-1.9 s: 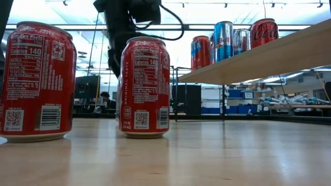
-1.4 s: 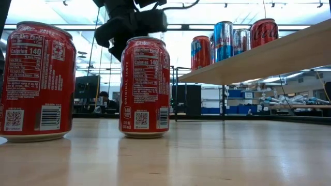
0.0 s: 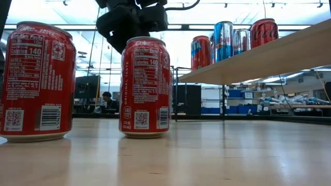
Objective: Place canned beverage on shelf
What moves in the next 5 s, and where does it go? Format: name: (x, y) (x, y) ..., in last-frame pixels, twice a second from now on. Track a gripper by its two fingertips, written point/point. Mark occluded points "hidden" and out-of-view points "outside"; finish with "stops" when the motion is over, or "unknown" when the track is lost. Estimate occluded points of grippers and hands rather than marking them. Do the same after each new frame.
silver Diet Coke can: (156, 96) (159, 96) (161, 96) (164, 97) stops
robot's left gripper: (153, 79)/(141, 71) (147, 81)/(137, 70) (155, 78)/(150, 71) (146, 80)/(142, 82) (113, 52)/(111, 47) (104, 25)/(108, 11) (101, 18)/(106, 1) stops
robot's right gripper: outside outside outside outside outside (160, 18)/(156, 32) (163, 55)/(156, 61) (165, 67)/(160, 72) (164, 68)/(159, 72) (165, 57)/(161, 63) (164, 74)/(159, 77)

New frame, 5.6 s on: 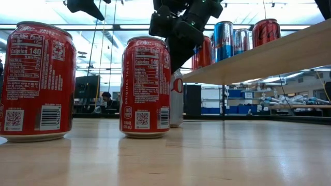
silver Diet Coke can: (167, 97) (189, 61) (210, 25) (238, 2) (274, 7) (290, 16) (293, 25) (296, 26) (299, 26) stops
robot's left gripper: (104, 20)/(110, 4) (104, 21)/(110, 5) (105, 21)/(111, 7) (110, 19)/(117, 5) (111, 18)/(119, 5) stops
robot's right gripper: (160, 76)/(158, 80) (159, 43)/(161, 55) (181, 5)/(184, 24) outside outside/(271, 6) (274, 10)/(284, 22) (277, 17)/(286, 28) (281, 16)/(287, 27) (286, 14)/(290, 28) (281, 0)/(286, 18) (259, 1)/(268, 14)

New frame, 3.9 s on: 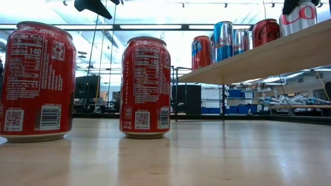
robot's left gripper: (111, 18)/(119, 5) (111, 18)/(119, 4) (112, 18)/(119, 4) (112, 18)/(119, 4) (114, 20)/(122, 5) (135, 48)/(143, 35) (152, 64)/(156, 59) (154, 85)/(158, 82) (150, 90)/(157, 86) (146, 90)/(160, 86) (146, 89)/(164, 83)
robot's right gripper: (284, 15)/(288, 28) (288, 6)/(291, 23) outside/(270, 11) (259, 14)/(271, 25) outside/(248, 12) outside outside stops

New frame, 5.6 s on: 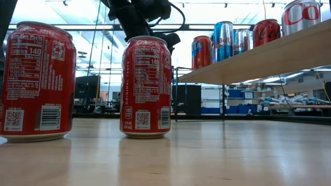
silver Diet Coke can: hidden hidden hidden hidden hidden hidden (179, 62) (211, 17) (234, 7) (241, 12) (240, 13)
robot's left gripper: (153, 85)/(171, 78) (160, 85)/(166, 79) (151, 89)/(144, 86) (148, 89)/(144, 86) (144, 89)/(151, 83) (146, 85)/(156, 79) (168, 56)/(181, 41) (192, 10)/outside (218, 7)/outside (220, 14)/outside (220, 14)/outside

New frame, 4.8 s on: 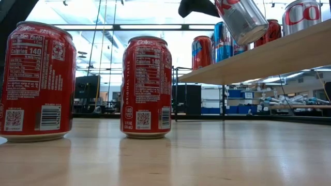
silver Diet Coke can: (240, 13) (239, 12) (241, 12) (240, 16) (247, 21) (252, 24) (254, 12) (257, 11) (260, 15) (262, 18) (263, 19)
robot's left gripper: (220, 14)/outside (221, 12)/outside (222, 11)/outside (221, 12)/outside (223, 14)/outside (223, 13)/outside (220, 17)/outside (204, 20)/outside (204, 18)/outside (207, 16)/outside (209, 15)/outside
robot's right gripper: outside outside/(227, 0) outside/(225, 12) outside/(224, 13) outside/(228, 15) (244, 1)/(238, 19) outside/(241, 9) outside/(245, 3) outside/(249, 12) outside/(250, 15) outside

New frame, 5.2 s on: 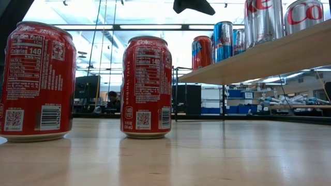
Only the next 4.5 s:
robot's left gripper: (212, 12)/outside (223, 21)/outside (223, 18)/outside (225, 16)/outside (225, 15)/outside (224, 16)/outside (233, 8)/outside (236, 5)/outside stops
robot's right gripper: outside (262, 9)/(272, 19) (273, 30)/(289, 35) (278, 45)/(293, 51) (279, 52)/(292, 60) (279, 56)/(293, 63) (274, 52)/(287, 61) stops

